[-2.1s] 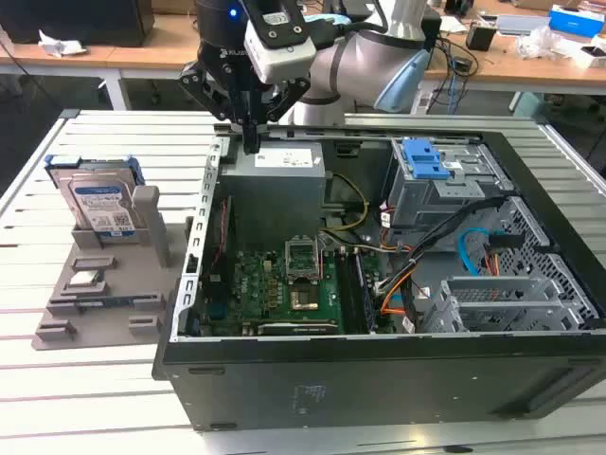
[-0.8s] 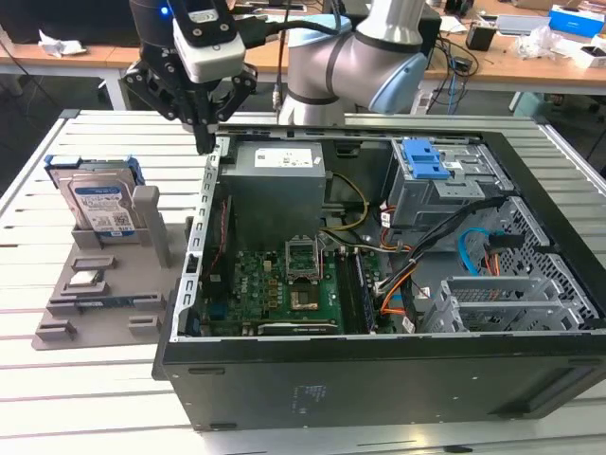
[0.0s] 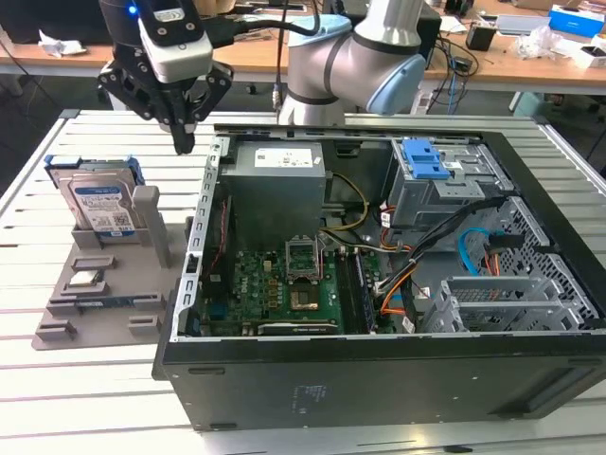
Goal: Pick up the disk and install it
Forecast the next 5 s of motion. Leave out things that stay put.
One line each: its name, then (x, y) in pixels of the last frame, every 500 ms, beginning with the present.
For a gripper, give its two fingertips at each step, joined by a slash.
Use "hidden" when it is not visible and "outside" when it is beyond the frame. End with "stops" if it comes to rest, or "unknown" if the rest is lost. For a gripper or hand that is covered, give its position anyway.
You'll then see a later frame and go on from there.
black robot gripper: (181, 153)/(187, 153) (171, 153)/(178, 153) (162, 153)/(169, 153) (155, 153)/(162, 153) (147, 153)/(153, 153) (132, 153)/(138, 153) (121, 153)/(128, 153) (102, 153)/(109, 153) (85, 153)/(92, 153) (69, 153)/(76, 153) (58, 153)/(64, 153)

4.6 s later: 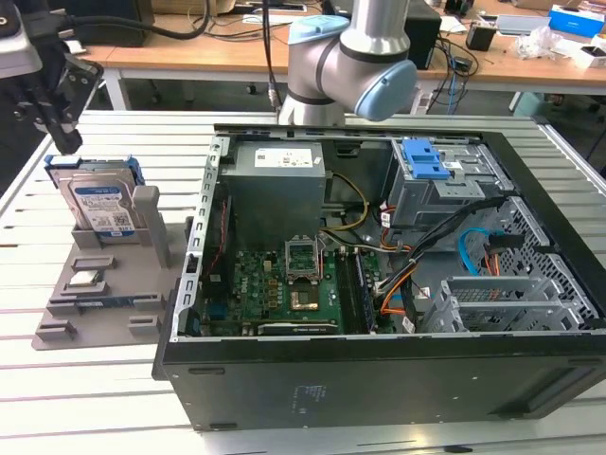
black robot gripper: (66, 153)/(73, 153) (55, 153)/(62, 153) (44, 153)/(50, 153) (33, 153)/(39, 153) (25, 154)/(30, 153) stops

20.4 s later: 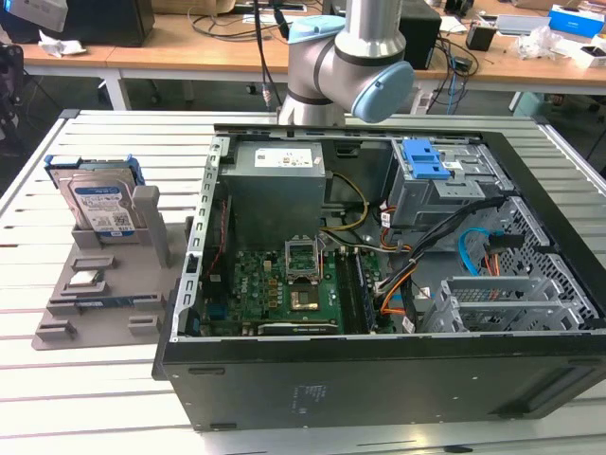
black robot gripper: (19, 155)/(26, 148) (15, 157)/(28, 143) (9, 159)/(31, 135) (8, 159)/(32, 133) (8, 158)/(32, 131) (15, 155)/(38, 128) (18, 154)/(40, 128) (25, 155)/(45, 131) (34, 156)/(51, 136) (41, 154)/(57, 135) (47, 152)/(62, 134)

